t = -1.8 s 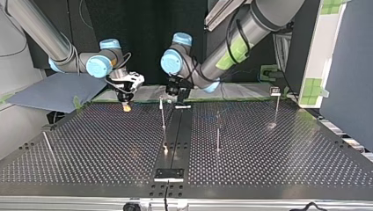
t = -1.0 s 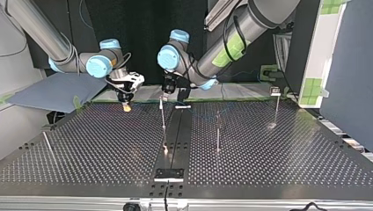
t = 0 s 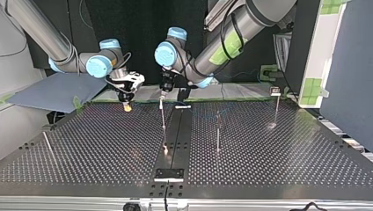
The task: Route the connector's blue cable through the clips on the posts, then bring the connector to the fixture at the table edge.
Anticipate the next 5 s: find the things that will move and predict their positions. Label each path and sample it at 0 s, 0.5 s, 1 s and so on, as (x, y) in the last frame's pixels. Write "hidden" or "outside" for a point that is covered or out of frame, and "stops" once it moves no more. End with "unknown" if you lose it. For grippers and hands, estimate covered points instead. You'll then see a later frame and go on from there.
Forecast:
blue cable with connector: (176, 103) (176, 103) (176, 103) (176, 103) (176, 103) (176, 103) (175, 103) (173, 103) (168, 103) (162, 104) (155, 104)
robot's left gripper: (165, 95) (162, 92) (167, 89) (169, 85) (175, 83) (183, 78) (193, 73) (198, 64) (205, 54) (212, 42) (219, 30)
robot's right gripper: (130, 106) (129, 106) (129, 106) (129, 106) (129, 106) (128, 106) (127, 106) (125, 108) (117, 115) (102, 118) (74, 120)

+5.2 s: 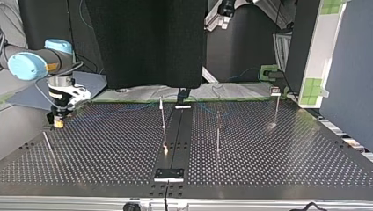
robot's right gripper: (63, 122) (55, 120) (46, 119) (39, 116) (46, 122) (52, 123) (54, 123) (48, 122) stops

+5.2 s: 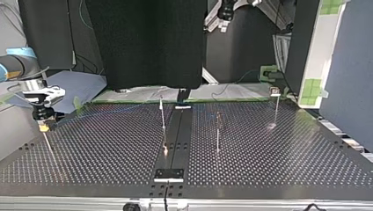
robot's right gripper: (48, 126) (48, 126) (46, 125) (48, 126) (48, 128) (50, 128) (52, 128) (53, 128) (56, 128) (61, 128) (65, 126)

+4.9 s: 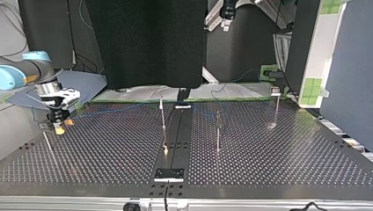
robot's left gripper: (225, 28) (225, 28) (225, 28) (225, 28) (225, 28) (226, 30) (225, 40) (227, 43) stops
robot's right gripper: (64, 127) (69, 125) (72, 122) (77, 118) (84, 115) (98, 112) (107, 105) (119, 96) (137, 80) (148, 64) (160, 58)

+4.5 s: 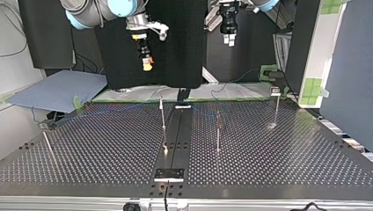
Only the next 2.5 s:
robot's right gripper: (148, 64) (160, 58) stops

